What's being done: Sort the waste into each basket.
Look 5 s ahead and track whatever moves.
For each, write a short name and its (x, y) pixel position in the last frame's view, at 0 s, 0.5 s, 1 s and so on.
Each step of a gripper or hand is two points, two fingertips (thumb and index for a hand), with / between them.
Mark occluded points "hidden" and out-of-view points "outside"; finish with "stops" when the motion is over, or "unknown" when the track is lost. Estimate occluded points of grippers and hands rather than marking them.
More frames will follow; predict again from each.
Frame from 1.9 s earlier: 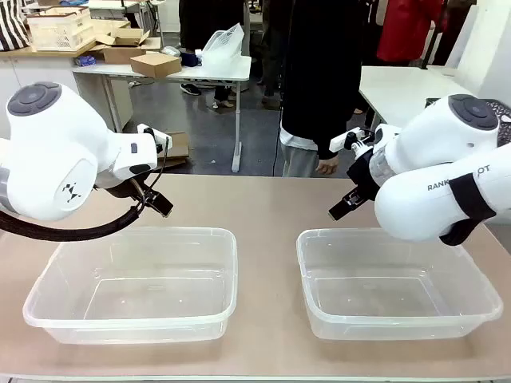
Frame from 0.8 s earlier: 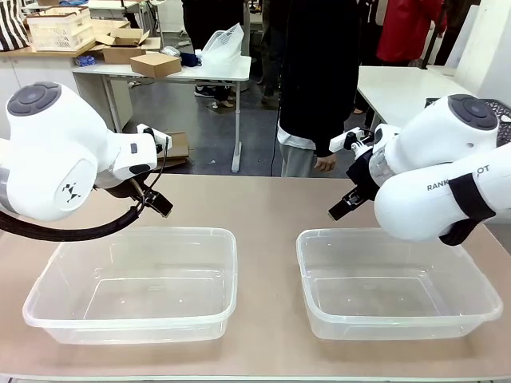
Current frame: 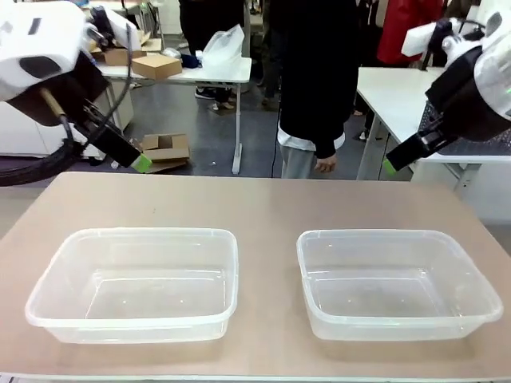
dark perforated basket: (471, 128) (471, 128) (471, 128) (460, 123) (447, 131) (435, 180) (434, 194) stops
crushed red can: hidden hidden (457, 120) (443, 112) (430, 116) (424, 155) (429, 167) (430, 169) (430, 169) hidden hidden
crushed red can: hidden hidden (478, 120) (462, 113) (449, 120) (449, 174) (448, 190) (448, 193) (448, 193) hidden hidden
crushed dark blue and yellow can: hidden hidden (469, 117) (451, 109) (437, 114) (437, 162) (437, 177) (438, 180) (438, 180) hidden hidden
crushed clear plastic bottle: hidden hidden hidden hidden hidden (422, 173) (420, 186) stops
hand on the left: (315, 168)/(322, 172) (312, 166)/(319, 170) (420, 123)/(418, 134) (421, 117)/(422, 129) (413, 117)/(416, 132) (376, 135)/(377, 159) (373, 138)/(367, 164) (285, 162)/(279, 173) (338, 135)/(332, 142) outside outside
hand on the right: outside outside outside outside (428, 100)/(441, 98) (450, 147)/(468, 149) (457, 148)/(477, 164) (391, 145)/(403, 150) (411, 132)/(426, 138) outside outside
robot's left gripper: (142, 165)/(115, 135) (136, 151)/(108, 128) outside outside outside outside outside outside outside outside outside
robot's right gripper: (428, 146)/(386, 166) (425, 137)/(384, 150) outside outside outside outside outside outside outside (420, 148)/(392, 112) (311, 247)/(267, 235)

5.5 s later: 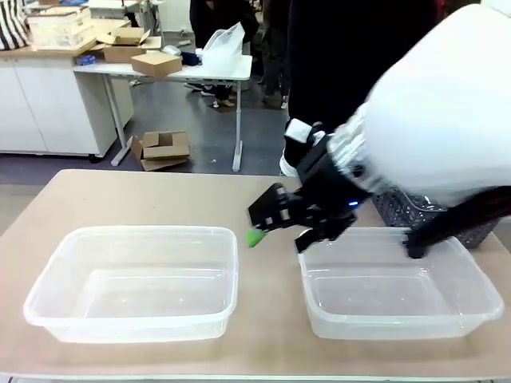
clear plastic bin: (136, 283) (136, 283) (136, 283) (136, 283) (136, 283) (136, 283) (137, 283) (141, 284) (143, 278) (142, 249) (142, 219)
crushed red can: hidden (439, 190) hidden hidden hidden hidden hidden (434, 205) (442, 209) stops
crushed red can: hidden (456, 194) hidden hidden hidden hidden hidden hidden (458, 207) (459, 204) (460, 201)
robot's left gripper: outside (48, 190)/(7, 184) (73, 222)/(28, 217) (79, 224)/(36, 219) (80, 237)/(37, 234) (84, 269)/(42, 271) (89, 271)/(80, 272) (89, 270)/(81, 270) (85, 268)/(84, 268) (82, 244)/(81, 244) (68, 184)/(66, 185)
robot's right gripper: (298, 250)/(252, 240) (262, 263)/(215, 261) (253, 283)/(207, 284) (252, 285)/(205, 283) (252, 285)/(206, 283) (252, 285)/(206, 284) (249, 286)/(216, 284) (241, 288)/(232, 287) (241, 288)/(239, 288) (256, 249)/(254, 248) (257, 198)/(255, 198)

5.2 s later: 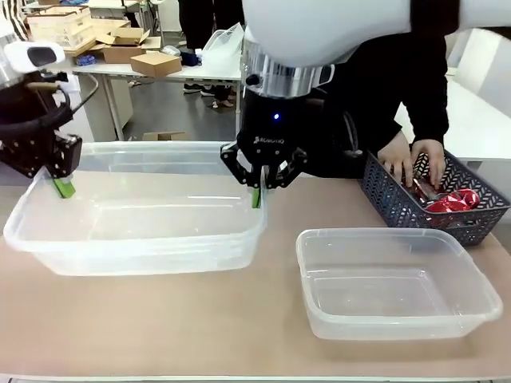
clear plastic bin: (141, 207) (208, 200) (275, 196) (289, 199) (285, 201) stops
crushed red can: (443, 207) (446, 206) (443, 197) hidden hidden hidden (309, 140) (243, 197) (225, 219) stops
crushed red can: (461, 200) (461, 199) (454, 199) (450, 200) (452, 201) (453, 202) (449, 200) hidden (320, 74) (297, 135) (272, 202)
hand on the left: (412, 165)/(410, 186) (445, 187)/(441, 204) (445, 186)/(440, 202) (445, 175)/(438, 189) (444, 164)/(436, 177) (389, 119)/(386, 136) (320, 117)/(307, 137) (329, 115)/(314, 139) (353, 79)/(337, 104) (319, 110)/(287, 128) (302, 130)/(271, 148)
hand on the right: (412, 164)/(434, 185) (417, 162)/(434, 178) outside outside outside outside (442, 171)/(458, 188) outside outside outside outside
robot's left gripper: (70, 196)/(68, 196) (114, 189)/(113, 189) (202, 179)/(200, 179) (202, 180)/(200, 180) stops
robot's right gripper: (260, 207)/(257, 206) (302, 194)/(300, 193) (383, 202)/(380, 202) (376, 205)/(373, 204) stops

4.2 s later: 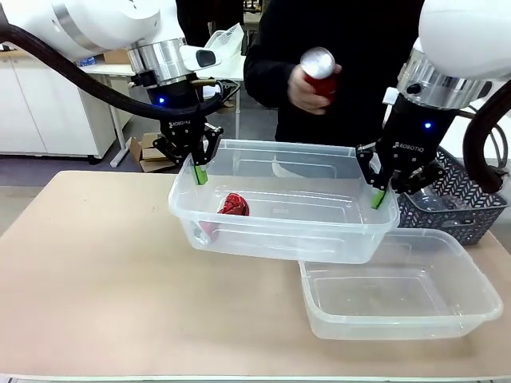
clear plastic bin: (283, 201) (283, 201) (283, 201) (283, 201) (283, 201) (283, 201) (282, 199) (280, 186) (277, 142) stops
crushed red can: (224, 219) (224, 219) (221, 220) (218, 221) (218, 221) (218, 221) (218, 219) (219, 206) (225, 159) stops
crushed red can: (320, 74) (282, 176) (270, 209) (266, 221) (265, 221) (266, 221) (266, 219) (265, 205) (264, 159) stops
crushed dark blue and yellow can: hidden hidden hidden (313, 107) (316, 205) (323, 209) (322, 207) (320, 194) (314, 152) stops
hand on the left: (340, 69)/(316, 90) (305, 138)/(268, 153) (305, 109)/(285, 132) (312, 85)/(308, 114) (319, 129)/(308, 146) (290, 128)/(275, 142) (263, 137)/(248, 151) (244, 130)/(236, 150) (230, 99)/(248, 134) (228, 97)/(245, 138) (228, 97)/(246, 137)
hand on the right: outside outside outside outside (384, 111)/(387, 121) (360, 114)/(363, 123) (361, 110)/(353, 136) (365, 105)/(346, 146) (352, 102)/(337, 138) (351, 101)/(332, 143) (352, 101)/(333, 142)
robot's left gripper: (204, 183)/(203, 183) (204, 183)/(203, 183) (204, 183)/(203, 183) (204, 183)/(203, 183) (204, 183)/(203, 183) (204, 183)/(203, 183) (204, 183)/(203, 183) (206, 171)/(204, 171) (213, 129)/(212, 129) (216, 136)/(215, 136) (216, 134)/(215, 134)
robot's right gripper: (378, 207)/(376, 207) (378, 207)/(376, 207) (378, 207)/(376, 207) (378, 207)/(376, 207) (378, 207)/(376, 207) (378, 207)/(376, 207) (378, 207)/(376, 207) (373, 193)/(371, 192) (358, 145)/(356, 145) stops

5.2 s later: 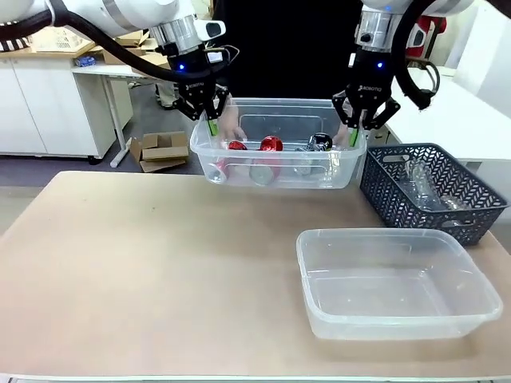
clear plastic bin: (279, 143) (279, 143) (279, 142) (281, 147) (282, 149) (279, 146) (272, 142) (241, 134) (183, 117) (141, 146) (99, 174)
crushed red can: (228, 160) (228, 160) (227, 158) (230, 163) (231, 165) (230, 162) (226, 158) (202, 147) (165, 124) (138, 143) (110, 162)
crushed red can: (266, 160) (265, 160) (266, 158) (269, 164) (269, 166) (267, 162) (262, 158) (235, 149) (188, 128) (147, 151) (107, 174)
crushed dark blue and yellow can: (313, 153) (313, 153) (314, 152) (316, 157) (315, 158) (312, 157) (302, 154) (272, 146) (211, 132) (155, 159) (99, 187)
hand on the left: (228, 97)/(246, 138) (228, 97)/(246, 138) (228, 96)/(245, 136) (228, 101)/(246, 141) (228, 103)/(248, 143) (227, 101)/(246, 140) (222, 98)/(240, 136) (193, 92)/(210, 125) (135, 76)/(150, 93) outside outside
hand on the right: (352, 101)/(333, 143) (352, 101)/(333, 143) (355, 101)/(334, 142) (357, 106)/(336, 144) (357, 107)/(334, 146) (349, 106)/(331, 144) (335, 104)/(322, 142) (305, 103)/(292, 139) (259, 91)/(244, 132) outside outside
robot's left gripper: (216, 134)/(215, 134) (220, 133)/(210, 135) (233, 121)/(205, 125) (230, 123)/(197, 127) (231, 124)/(196, 128) (230, 102)/(195, 108) (199, 96)/(165, 104) (210, 92)/(174, 98) (210, 91)/(174, 97) (264, 133)/(222, 141) (352, 245)/(302, 246)
robot's right gripper: (355, 146)/(353, 145) (360, 146)/(348, 144) (372, 140)/(338, 135) (380, 137)/(342, 130) (382, 138)/(340, 130) (388, 118)/(344, 108) (433, 111)/(385, 85) (415, 106)/(367, 85) (417, 104)/(369, 82) (503, 134)/(443, 118) outside

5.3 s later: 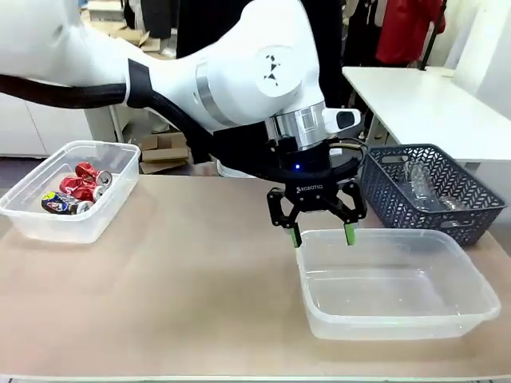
clear plastic bin: (395, 283) (396, 283) (396, 283) (396, 283) (397, 283) (397, 282) (397, 281) (384, 257) (348, 227) (296, 202) (283, 200)
crushed clear plastic bottle: (422, 186) (424, 188) (425, 190) (426, 193) (428, 195) (429, 197) (437, 199) hidden hidden (431, 200) (432, 200)
hand on the left: outside outside outside outside outside (432, 180)/(434, 199) (439, 194)/(438, 210) (429, 186)/(427, 202) (431, 183)/(428, 199) (440, 185)/(436, 201) (435, 185)/(429, 199)
hand on the right: outside outside outside outside outside (427, 168)/(448, 185) (406, 153)/(420, 175) (416, 166)/(433, 183) (426, 174)/(445, 192) (430, 173)/(450, 197) (427, 172)/(450, 195)
robot's left gripper: (352, 242)/(303, 244) (335, 288)/(286, 287) (317, 289)/(273, 290) (326, 285)/(283, 286) (313, 288)/(297, 288) (307, 287)/(304, 287) (306, 284)/(304, 284) (302, 262)/(301, 262) (241, 214)/(239, 215) (198, 206)/(197, 206) (198, 211)/(197, 211)
robot's right gripper: outside outside/(473, 251) (497, 265)/(448, 261) (490, 276)/(452, 270) (480, 278)/(458, 275) (469, 282)/(463, 281) (467, 281)/(464, 281) (491, 272)/(488, 271) (436, 235)/(433, 234) (376, 190)/(373, 189) (371, 190)/(368, 190)

